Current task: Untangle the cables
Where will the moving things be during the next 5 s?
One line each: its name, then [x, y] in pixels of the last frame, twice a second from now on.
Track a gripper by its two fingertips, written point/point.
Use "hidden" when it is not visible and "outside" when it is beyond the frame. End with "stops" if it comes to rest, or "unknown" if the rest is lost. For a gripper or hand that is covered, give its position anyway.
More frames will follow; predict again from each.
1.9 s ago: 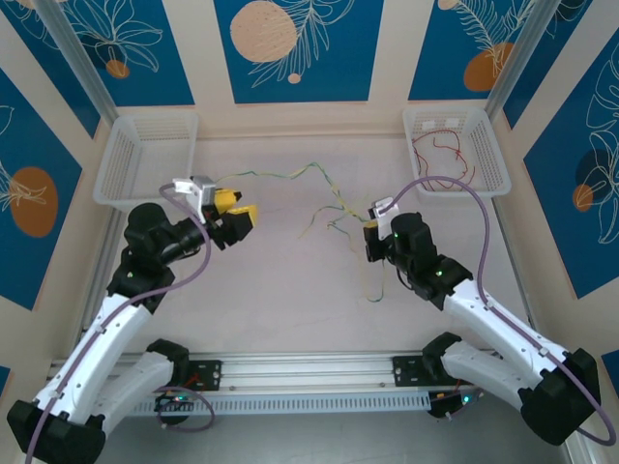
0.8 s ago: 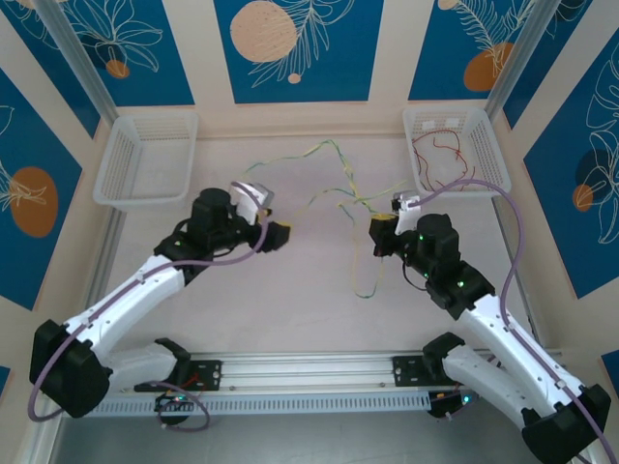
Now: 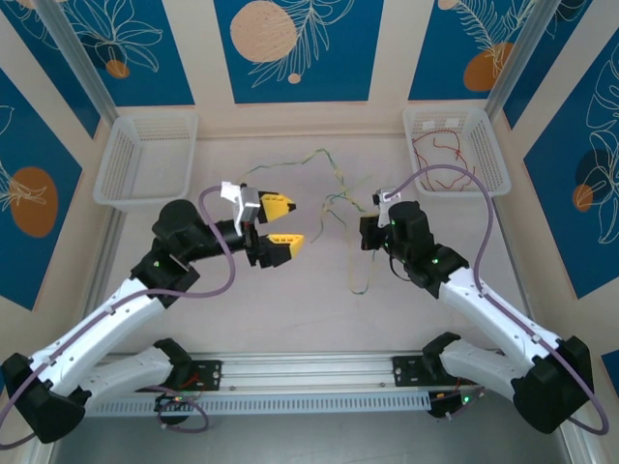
yellow cable: [329, 193] [316, 224] [311, 236] [311, 230] [314, 231] [319, 240] [323, 248] [333, 255] [342, 261] [342, 267] [340, 268]
green cable: [337, 200] [333, 228] [333, 239] [336, 230] [339, 230] [340, 240] [342, 250] [348, 260] [357, 267] [358, 274] [355, 277]
robot's left gripper: [295, 207]/[303, 237] [245, 187]/[269, 212] [255, 210]/[269, 228] [264, 226]/[265, 227] [278, 217]/[279, 217] [270, 221]/[271, 221] [282, 232]/[283, 233] [297, 240]/[298, 241] stops
robot's right gripper: [364, 218]/[364, 218] [355, 233]/[355, 233] [349, 238]/[350, 238] [359, 228]/[359, 228] [344, 224]/[357, 220] [367, 198]/[392, 194] [350, 195]/[368, 190] [318, 208]/[331, 203] [303, 234]/[308, 233] [302, 232]/[306, 231] [305, 228]/[305, 228]

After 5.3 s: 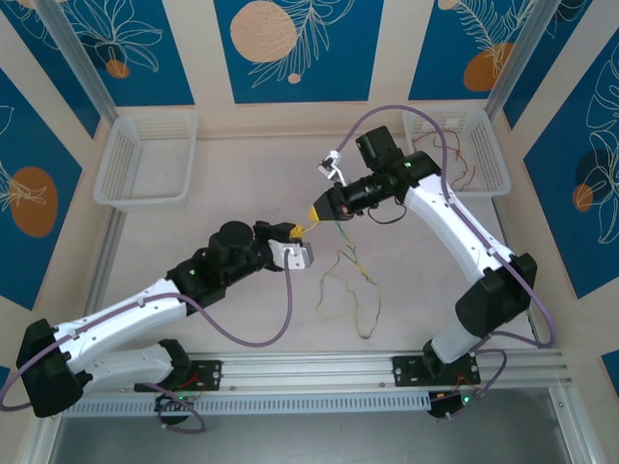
yellow cable: [339, 263] [342, 230] [323, 211] [286, 195] [298, 206] [309, 216] [312, 211] [315, 206] [317, 207] stops
green cable: [351, 275] [377, 229] [366, 215] [308, 196] [322, 210] [336, 222] [335, 216] [326, 208] [325, 210] [329, 214] [327, 220]
robot's left gripper: [301, 230]/[301, 231] [299, 238]/[300, 239] [272, 202]/[273, 203] [236, 204]/[237, 204] [263, 214]/[263, 214] [268, 216]/[268, 217] [263, 211]/[264, 212] [233, 206]/[234, 207] [228, 208]/[229, 208] [183, 210]/[185, 210] [182, 216]/[183, 216]
robot's right gripper: [312, 217]/[312, 217] [346, 189]/[347, 189] [366, 184]/[366, 184] [400, 178]/[400, 178] [338, 175]/[351, 175] [309, 187]/[320, 191] [327, 189]/[327, 189] [385, 182]/[386, 182] [397, 191]/[397, 191] [448, 189]/[448, 189] [449, 191]/[449, 191]

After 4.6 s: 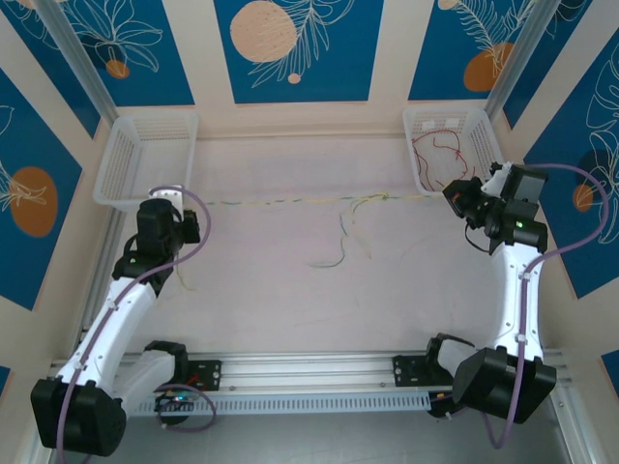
yellow cable: [317, 208] [319, 213] [312, 207] [312, 222] [312, 235] [300, 232] [292, 232] [292, 232] [291, 233] [289, 233] [282, 233]
green cable: [330, 215] [327, 221] [330, 214] [339, 225] [332, 234] [318, 229] [307, 230] [304, 231] [301, 232] [298, 234] [292, 235]
robot's left gripper: [183, 213]/[184, 213] [184, 217]/[186, 216] [182, 208]/[183, 208] [221, 213]/[237, 218] [229, 210]/[248, 220] [281, 210]/[295, 236] [307, 204]/[307, 204] [297, 208]/[297, 208] [303, 214]/[303, 214] [289, 209]/[289, 209] [291, 210]/[292, 210]
robot's right gripper: [448, 189]/[448, 189] [454, 195]/[454, 195] [427, 176]/[427, 177] [392, 174]/[393, 174] [373, 177]/[373, 177] [355, 179]/[355, 179] [348, 184]/[348, 184] [402, 167]/[402, 167] [418, 191]/[418, 191] [373, 183]/[373, 183] [319, 201]/[319, 200]

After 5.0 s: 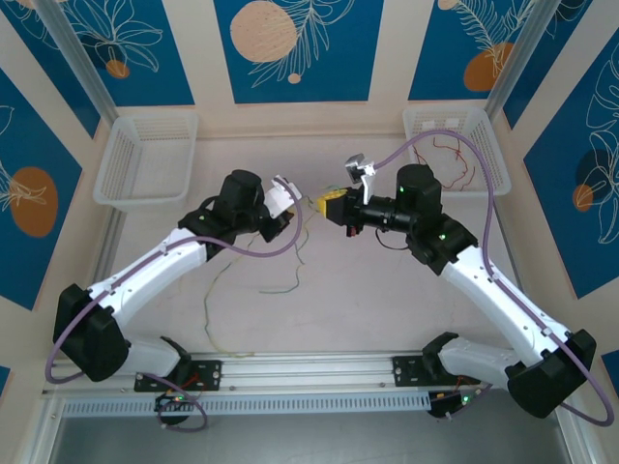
green cable: [292, 235] [289, 235] [287, 231] [289, 235] [289, 238] [288, 239] [287, 242] [292, 242] [290, 246] stops
robot's left gripper: [291, 210]/[292, 211] [291, 207]/[291, 208] [292, 208]/[292, 208] [293, 208]/[293, 208] [291, 207]/[291, 207] [293, 213]/[294, 213] [295, 217]/[295, 217] [296, 217]/[296, 217] [295, 220]/[295, 220] [299, 225]/[299, 225] [301, 225]/[301, 225]
robot's right gripper: [319, 201]/[319, 200] [323, 211]/[323, 211] [325, 227]/[325, 227] [321, 226]/[338, 217] [347, 197]/[371, 185] [309, 164]/[329, 160] [276, 184]/[288, 185] [279, 199]/[279, 199] [306, 181]/[306, 181] [295, 182]/[305, 187] [279, 195]/[288, 208]

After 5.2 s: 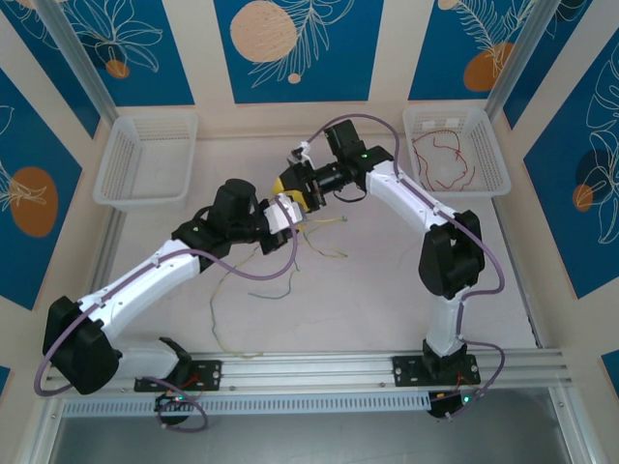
yellow cable: [279, 244] [279, 243] [289, 237] [290, 235] [294, 236] [302, 237] [304, 235] [305, 229] [310, 226] [305, 229] [304, 233]
green cable: [291, 250] [292, 251] [305, 247] [303, 247] [303, 246] [307, 244] [309, 238] [307, 234] [308, 232] [302, 236] [301, 236]
robot's left gripper: [301, 225]/[301, 225] [301, 225]/[301, 226] [301, 222]/[301, 222] [306, 219]/[310, 227] [296, 201]/[316, 231] [313, 216]/[328, 238] [334, 219]/[349, 241] [343, 225]/[344, 226] [339, 220]/[339, 220] [335, 230]/[335, 231] [328, 240]/[328, 240]
robot's right gripper: [273, 195]/[280, 208] [269, 202]/[269, 202] [309, 178]/[309, 178] [311, 185]/[311, 185] [329, 176]/[330, 177] [339, 174]/[339, 174] [342, 174]/[342, 174] [346, 178]/[346, 178] [375, 181]/[376, 181] [343, 190]/[343, 190] [337, 202]/[337, 202]

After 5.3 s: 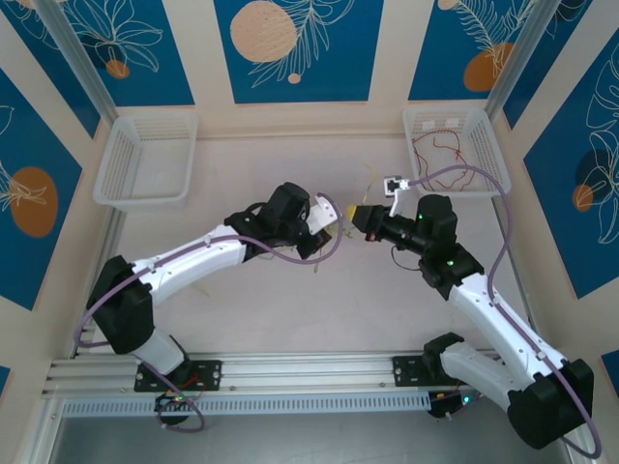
yellow cable: [304, 235] [323, 219] [344, 209] [343, 213] [343, 216] [344, 220] [345, 223] [346, 227] [349, 229] [352, 227] [355, 226]
green cable: [300, 237] [320, 220] [346, 208] [346, 214] [346, 219] [348, 225] [350, 230] [352, 235] [354, 238] [358, 237] [362, 237]
robot's left gripper: [328, 234]/[328, 234] [323, 216]/[323, 217] [318, 217]/[318, 217] [318, 228]/[318, 228] [324, 234]/[325, 234] [330, 238]/[330, 239] [333, 240]/[334, 240] [327, 233]/[333, 245] [313, 219]/[326, 241] [332, 222]/[343, 239] [342, 225]/[347, 234]
robot's right gripper: [350, 208]/[350, 208] [336, 225]/[337, 225] [347, 217]/[347, 217] [350, 215]/[350, 215] [340, 210]/[340, 210] [332, 206]/[333, 206] [323, 210]/[323, 210] [331, 212]/[331, 212] [334, 216]/[335, 216] [336, 213]/[337, 213] [337, 208]/[338, 208]

